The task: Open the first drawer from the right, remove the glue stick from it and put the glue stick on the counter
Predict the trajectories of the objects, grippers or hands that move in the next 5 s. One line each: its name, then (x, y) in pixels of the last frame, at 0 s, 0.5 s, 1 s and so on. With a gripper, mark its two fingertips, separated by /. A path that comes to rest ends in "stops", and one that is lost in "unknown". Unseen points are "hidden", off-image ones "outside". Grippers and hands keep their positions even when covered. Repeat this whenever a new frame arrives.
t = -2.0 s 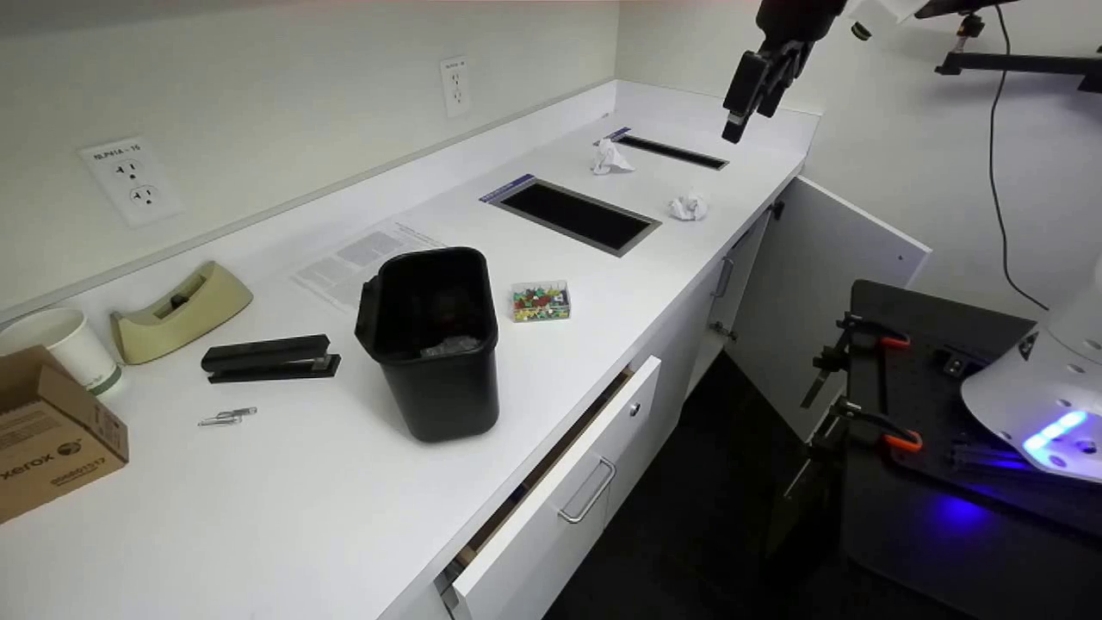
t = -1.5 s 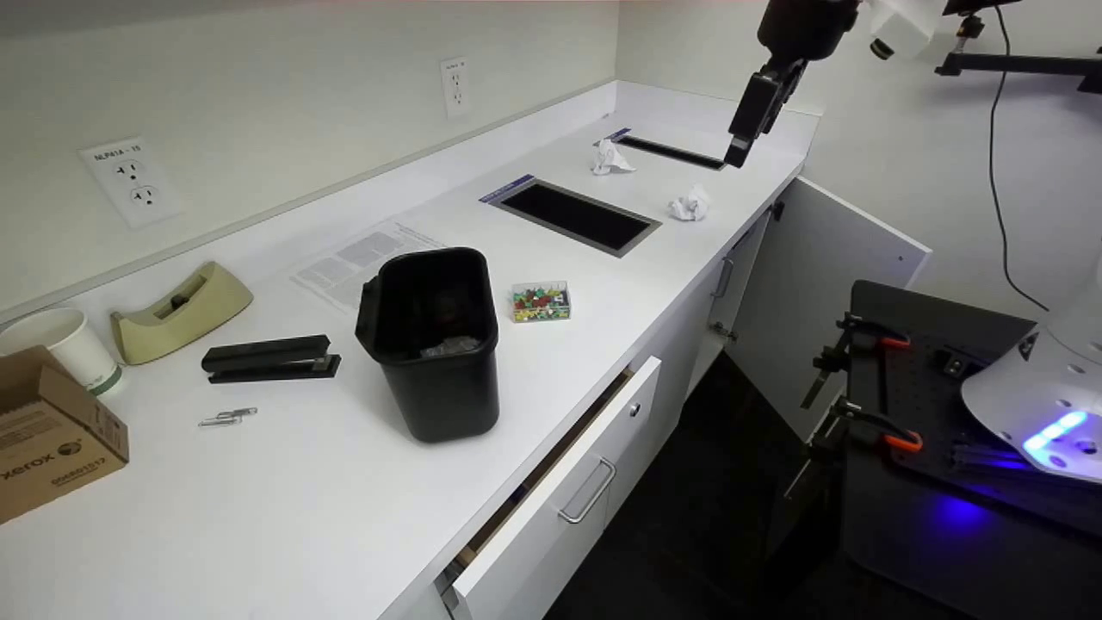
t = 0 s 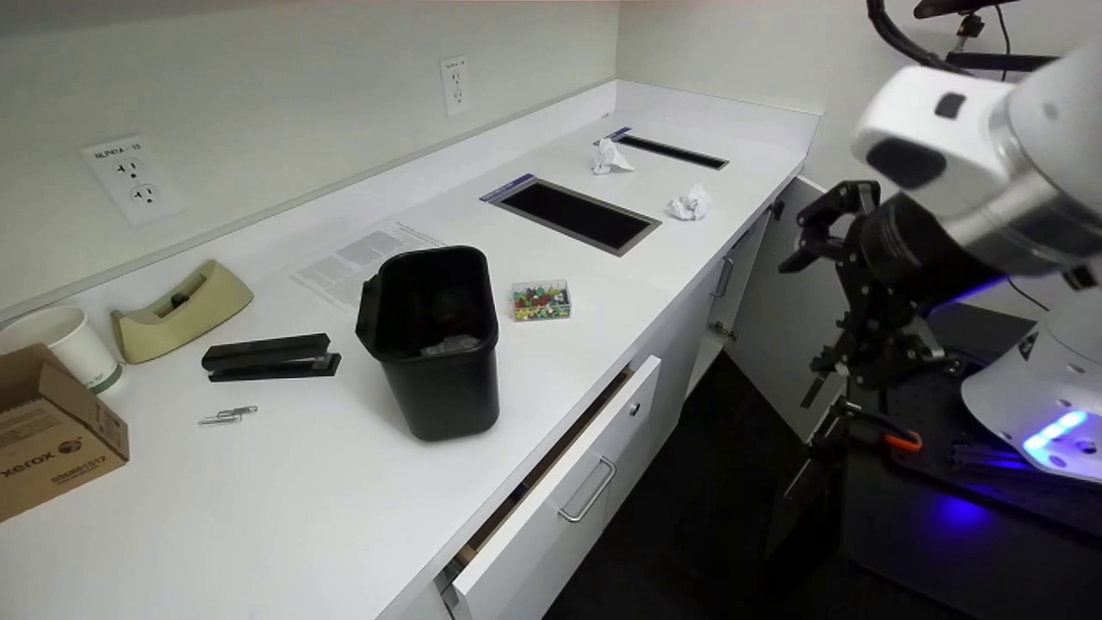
gripper: (786, 274)/(817, 362) (747, 355)/(786, 440) (715, 454)/(751, 525) (706, 480)/(742, 552) (700, 487)/(721, 549) (692, 501)/(685, 554) (681, 499)/(670, 550) (645, 505)/(633, 546) (608, 500)/(601, 535) (590, 496)/(587, 525) (575, 495)/(571, 523)

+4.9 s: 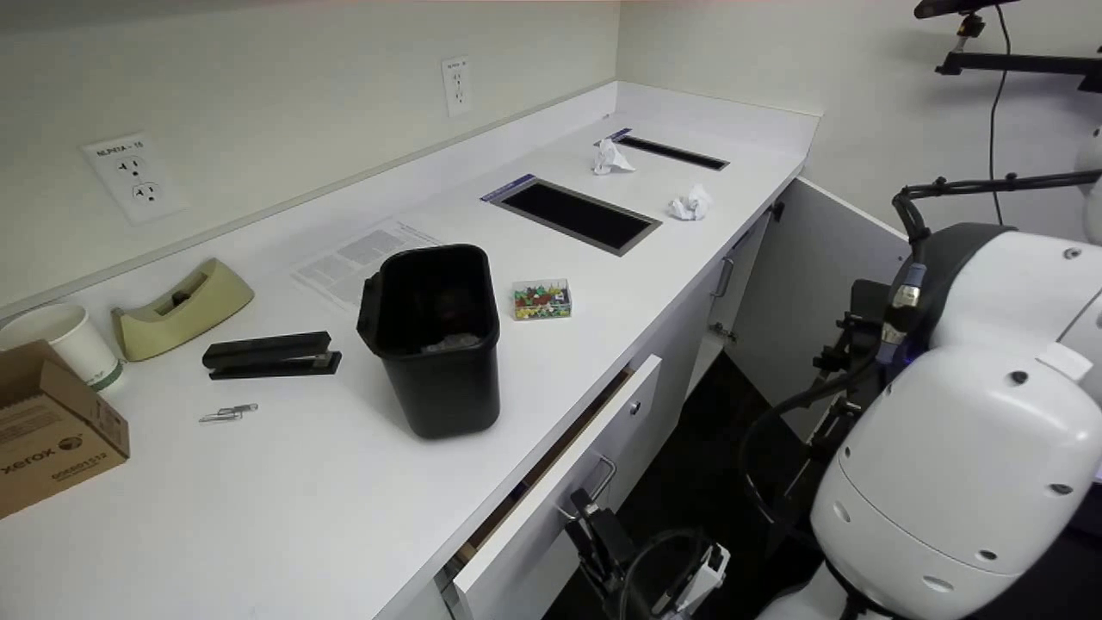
white-fronted wooden drawer: (525, 482) (520, 481) (516, 477) (552, 490) (595, 507) (625, 522) (633, 526) stops
glue stick with orange cap: hidden hidden hidden hidden (604, 557) (639, 582) (649, 588) stops
gripper: (576, 495)/(573, 524) (569, 493)/(567, 512) (567, 493)/(566, 496) (603, 521)/(602, 524) (686, 584)/(684, 586) (727, 614)/(725, 617) outside (743, 618)/outside (721, 567)/outside (722, 564)/outside (675, 499)/(703, 602)

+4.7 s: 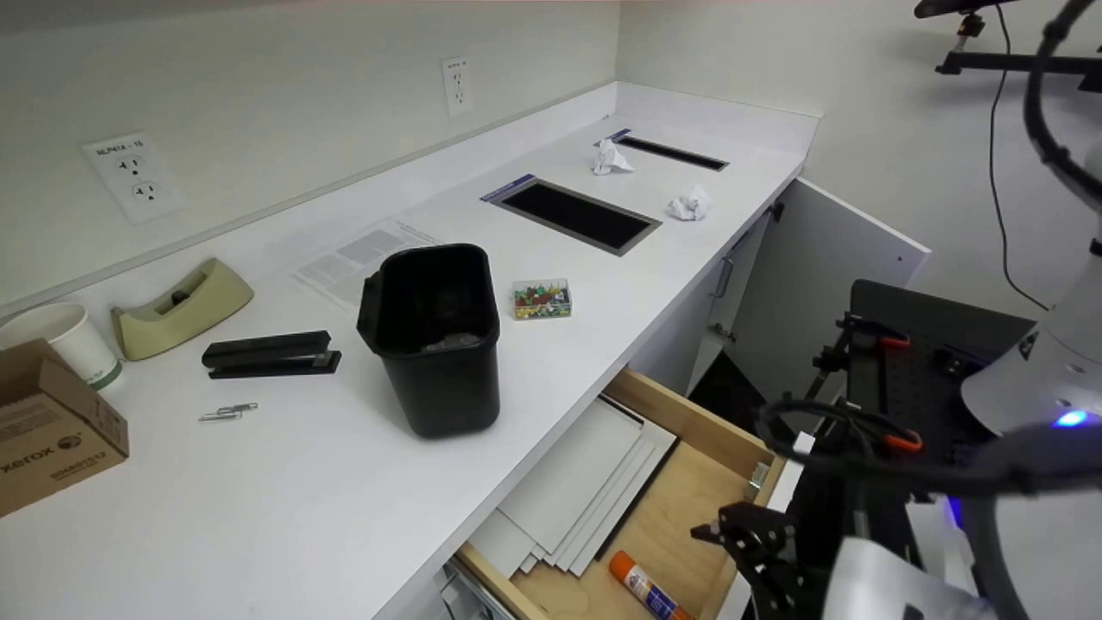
gripper: (701, 540)/outside (683, 471)/(705, 565) (694, 473)/(715, 567) (695, 473)/(715, 567) (694, 473)/(714, 566) (690, 494)/(692, 584) (661, 538)/outside (655, 555)/outside (649, 553)/(612, 614) (640, 560)/(613, 596) (630, 571)/(616, 590)

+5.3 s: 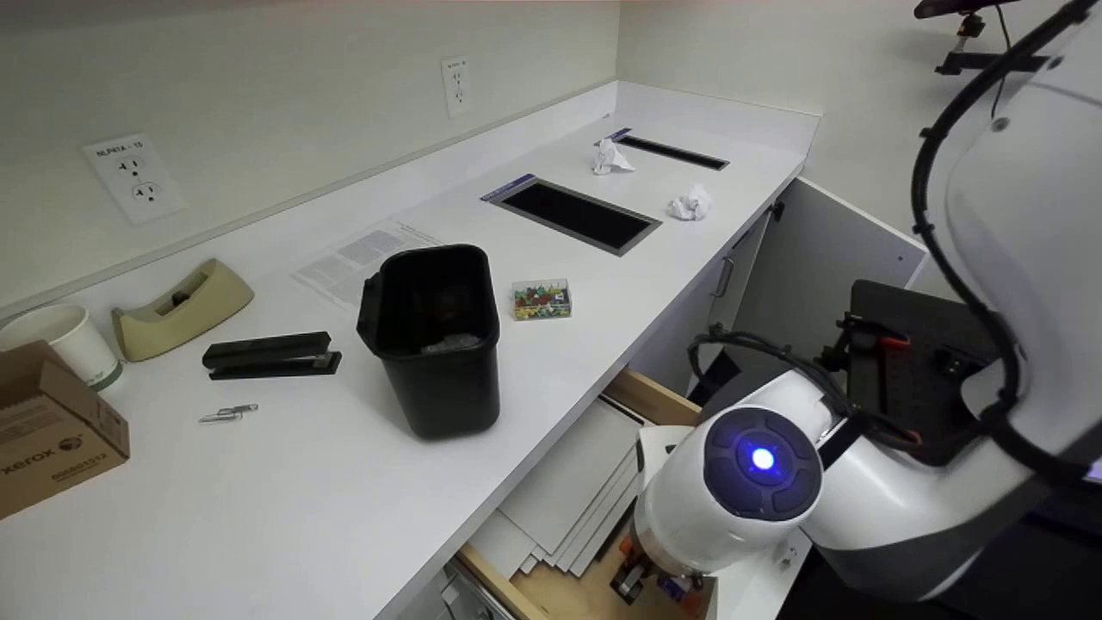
glue stick with orange cap: (659, 573) (647, 507) (635, 441) (626, 368) (632, 270) (639, 209) (645, 193) (646, 193) (646, 197) (640, 227) (625, 251)
gripper: (642, 548)/(629, 567) (658, 460)/(644, 478) (648, 446)/(632, 460) (625, 360)/(606, 365) (635, 253)/(614, 253) (658, 189)/(636, 187) (658, 170)/(636, 170) (659, 170)/(637, 171) (659, 171)/(637, 171) (650, 206)/(629, 206) (641, 235)/(621, 236)

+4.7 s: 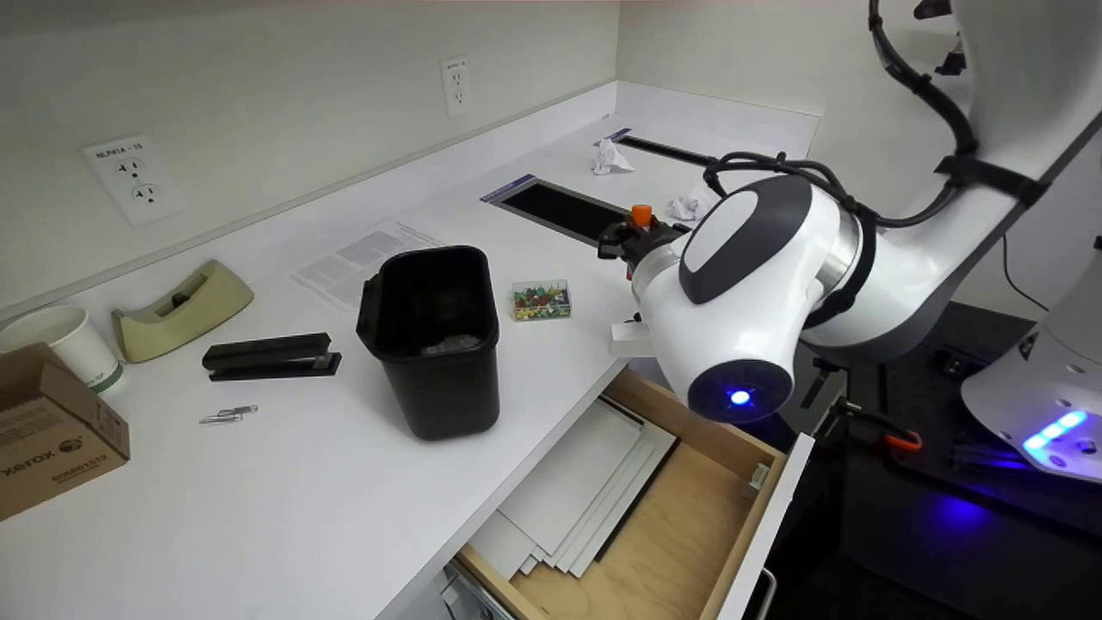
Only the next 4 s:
glue stick with orange cap: (637, 245) (616, 257) (610, 270) (607, 282) (609, 285) (614, 290) (620, 294) stops
gripper: (649, 225)/(628, 225) (624, 237)/(605, 239) (621, 249)/(602, 251) (615, 261)/(597, 264) (618, 265)/(593, 270) (632, 267)/(578, 277) (637, 259)/(579, 267) (694, 200)/(629, 204) (730, 146)/(660, 148)

